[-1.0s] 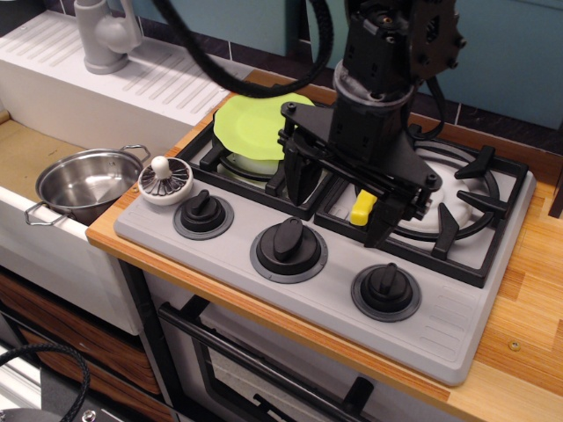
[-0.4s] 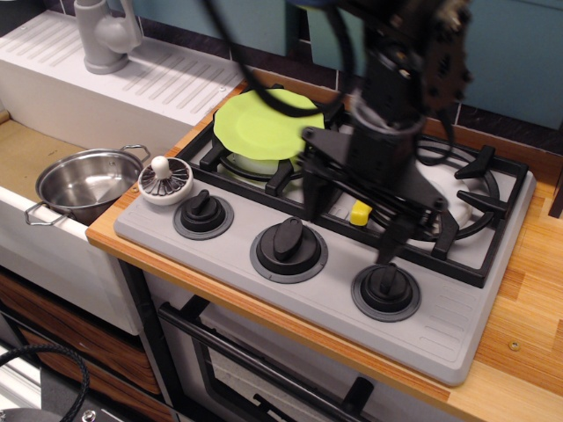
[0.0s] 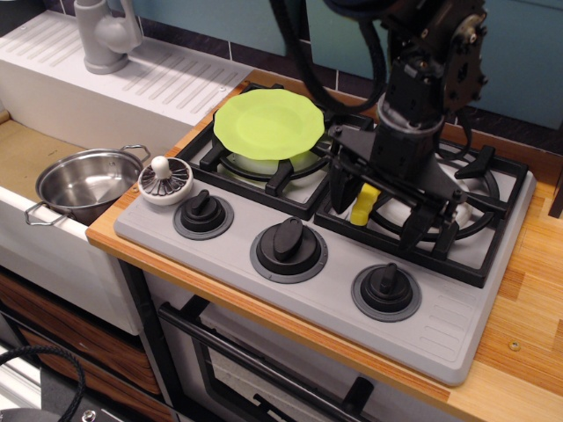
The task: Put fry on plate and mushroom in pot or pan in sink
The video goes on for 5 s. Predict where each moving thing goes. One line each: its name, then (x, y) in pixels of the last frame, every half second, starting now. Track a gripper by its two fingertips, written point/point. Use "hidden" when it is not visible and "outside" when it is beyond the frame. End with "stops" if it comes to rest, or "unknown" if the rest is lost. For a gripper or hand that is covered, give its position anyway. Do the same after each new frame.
yellow fry: (369, 197) (385, 212) (404, 210) (397, 204) (391, 179) (347, 139) (308, 134) (273, 130) (282, 135) stops
black robot gripper: (339, 212)/(405, 251) (360, 221)/(400, 244) (377, 229)/(401, 241) (368, 222)/(393, 233) (361, 197)/(385, 208) (312, 144)/(333, 156) (274, 139)/(289, 150) (233, 133)/(250, 146) (234, 129)/(265, 153) (249, 122)/(294, 159) (257, 98)/(300, 142)

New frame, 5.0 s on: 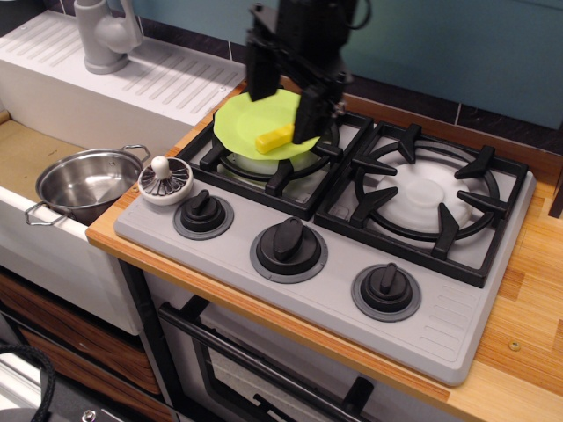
white toy mushroom: (165, 181) (165, 181) (165, 181) (165, 181) (165, 181) (155, 176) (148, 171) (134, 142) (120, 114) (99, 141) (95, 186)
black robot gripper: (257, 98)/(300, 142) (244, 101)/(286, 144) (167, 88)/(214, 133) (147, 116)/(197, 156) (136, 142)/(189, 178) (131, 157)/(181, 187) (131, 171)/(171, 192) (117, 144)/(155, 163) (103, 117)/(140, 134) (82, 140)/(114, 156) (68, 178)/(105, 196)

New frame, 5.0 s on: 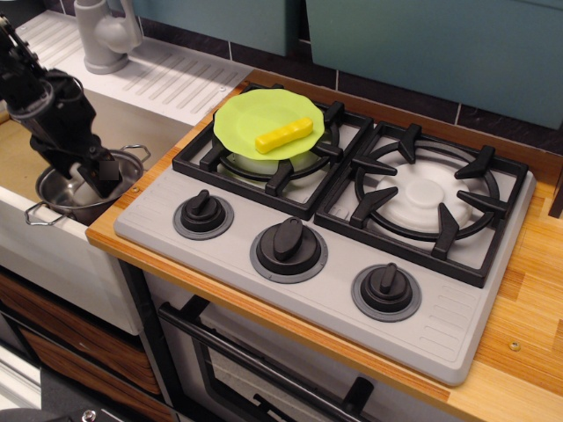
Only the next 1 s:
black robot gripper: (68, 178)/(105, 196) (57, 138)/(102, 159) (24, 44)/(75, 69)

